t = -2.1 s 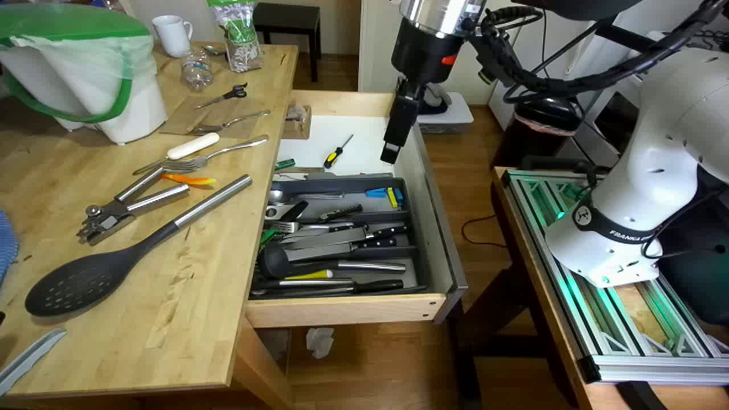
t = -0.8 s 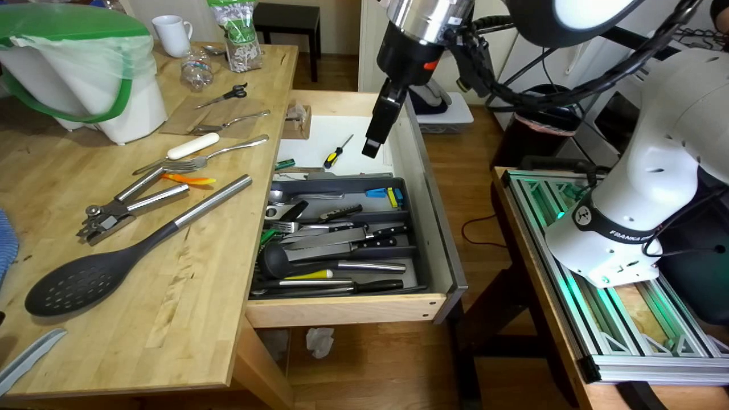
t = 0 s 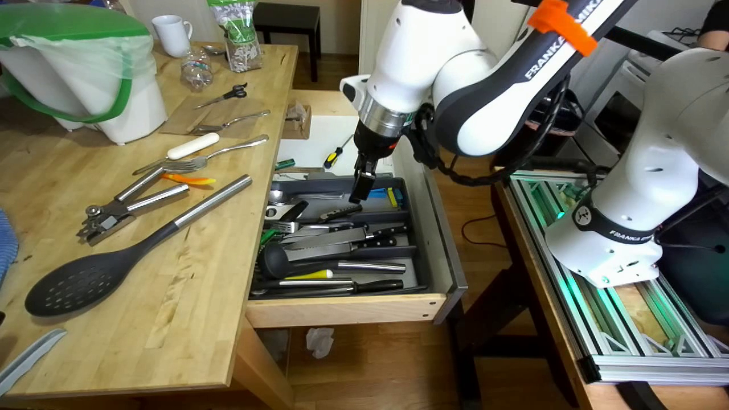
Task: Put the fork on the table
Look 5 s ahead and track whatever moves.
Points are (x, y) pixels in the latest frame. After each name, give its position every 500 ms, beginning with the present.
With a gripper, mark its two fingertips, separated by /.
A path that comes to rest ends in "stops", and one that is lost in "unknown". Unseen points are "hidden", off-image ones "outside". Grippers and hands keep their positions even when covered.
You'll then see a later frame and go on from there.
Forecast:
silver fork: (309, 227) (309, 227) (309, 227) (309, 227) (309, 227) (309, 227) (309, 227) (309, 227) (309, 227) (308, 224) (312, 212)
gripper: (357, 170)/(354, 201) (353, 178)/(350, 208) (341, 181)/(338, 212) (320, 195)/(319, 225) (308, 200)/(306, 229) (309, 213)/(308, 233) (309, 217)/(307, 233) (308, 221)/(307, 229) (308, 221)/(308, 230) (308, 225)/(308, 227) (306, 211)/(305, 214)

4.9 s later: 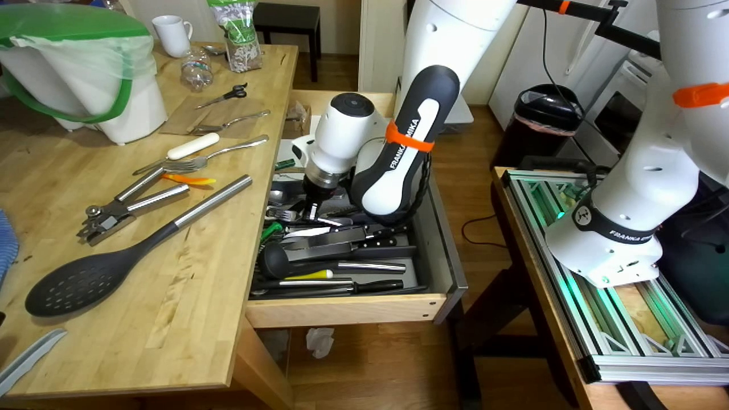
silver fork: (308, 219) (324, 194) (339, 178) (305, 150) (261, 153) (222, 180) (217, 207) (212, 208) (193, 217) (193, 236) (190, 241)
gripper: (306, 218)/(305, 220) (322, 194)/(320, 197) (343, 178)/(341, 180) (303, 146)/(301, 148) (240, 141)/(239, 144) (219, 183)/(220, 185) (218, 210)/(221, 212) (216, 209)/(219, 212) (191, 216)/(195, 219) (195, 235)/(198, 238) (191, 239)/(195, 241)

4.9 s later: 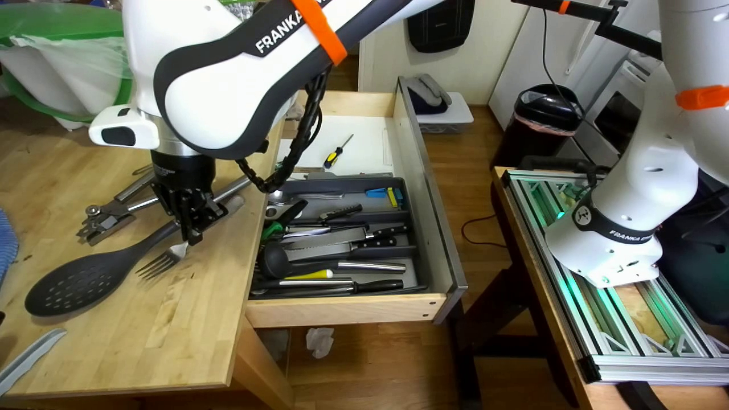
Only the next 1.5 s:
gripper: (192, 238)/(196, 240) (186, 246)/(191, 249) (156, 228)/(182, 244) (171, 101)/(203, 134)

